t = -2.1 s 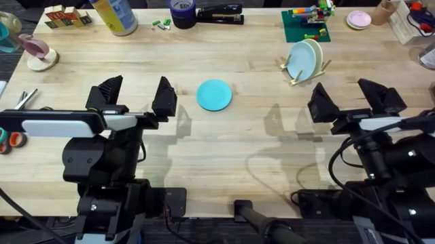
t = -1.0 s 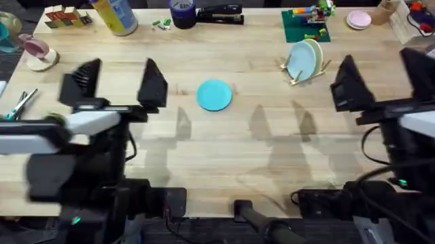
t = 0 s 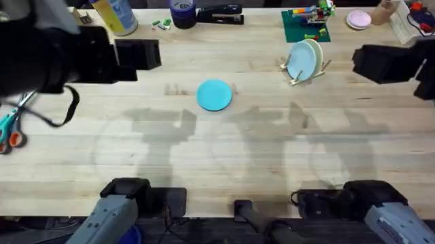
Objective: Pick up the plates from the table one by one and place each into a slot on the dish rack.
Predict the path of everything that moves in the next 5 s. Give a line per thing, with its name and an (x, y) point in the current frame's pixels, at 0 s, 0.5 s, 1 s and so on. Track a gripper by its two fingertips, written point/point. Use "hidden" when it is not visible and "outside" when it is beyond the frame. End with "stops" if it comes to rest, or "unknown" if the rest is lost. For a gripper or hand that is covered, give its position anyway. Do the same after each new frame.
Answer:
robot's left gripper: (98, 50)/(146, 50) (118, 66)/(159, 65) (138, 66)/(149, 65) (170, 57)/(170, 57) (197, 64)/(197, 64) (202, 79)/(202, 79) (206, 88)/(206, 88) (208, 91)/(208, 91) stops
robot's right gripper: (361, 52)/(412, 49) (344, 57)/(389, 55) (343, 57)/(388, 56) (343, 57)/(388, 56) (343, 59)/(387, 58) (343, 60)/(387, 58) (343, 60)/(387, 58) (343, 60)/(387, 58) (343, 60)/(387, 59) (316, 57)/(347, 67) (302, 57)/(329, 75)

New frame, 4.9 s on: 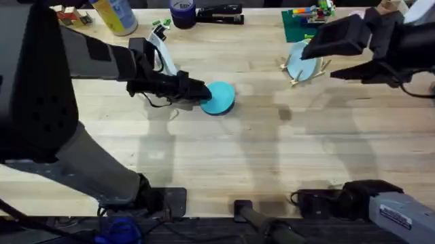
robot's right gripper: (306, 56)/(334, 73) (278, 73)/(310, 88) (254, 100)/(289, 118) (236, 104)/(264, 126) (235, 102)/(259, 127) (226, 101)/(250, 124) (215, 100)/(238, 121) (212, 98)/(235, 118) (215, 94)/(236, 115) (215, 88)/(234, 109) (225, 99)/(228, 103)

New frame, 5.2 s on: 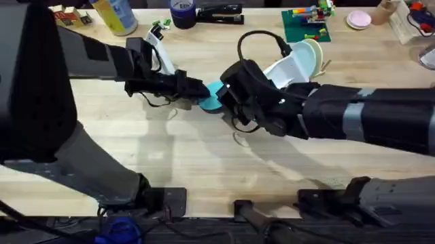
teal plate: (215, 96) (219, 92) (224, 87) (232, 82) (254, 75) (287, 62) (329, 45) (355, 27) (376, 13) (378, 12) (381, 8)
robot's left gripper: (208, 93)/(208, 93) (208, 93)/(208, 93) (207, 90)/(207, 90) (193, 62)/(193, 62) (185, 74)/(185, 74) (188, 76)/(188, 76) (173, 61)/(203, 79) (173, 57)/(204, 76) stops
robot's right gripper: (225, 99)/(225, 99) (225, 99)/(225, 99) (228, 88)/(228, 89) (244, 84)/(244, 84) (265, 76)/(265, 76) (307, 50)/(307, 50) (347, 38)/(347, 38) (383, 17)/(383, 17) outside outside outside

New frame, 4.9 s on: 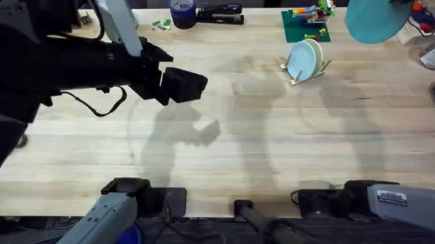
teal plate: (379, 10) (384, 1) (378, 2) (363, 12) (351, 22) (344, 27) (340, 32) (334, 38) (329, 45) (323, 51) (322, 53)
robot's right gripper: outside outside outside outside (361, 11)/(361, 11) (356, 15)/(356, 15) (349, 22)/(349, 22) (344, 28)/(344, 28) (336, 34)/(336, 34) (329, 43)/(329, 43) (329, 43)/(329, 43)

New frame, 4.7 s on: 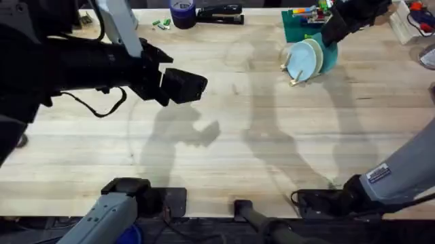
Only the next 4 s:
robot's right gripper: (329, 43)/(329, 43) (329, 43)/(329, 43) (327, 44)/(330, 42) (327, 44)/(330, 42) (327, 42)/(338, 38) (330, 32)/(367, 17) (316, 27)/(354, 3) (335, 29)/(382, 1) (340, 67)/(388, 42)

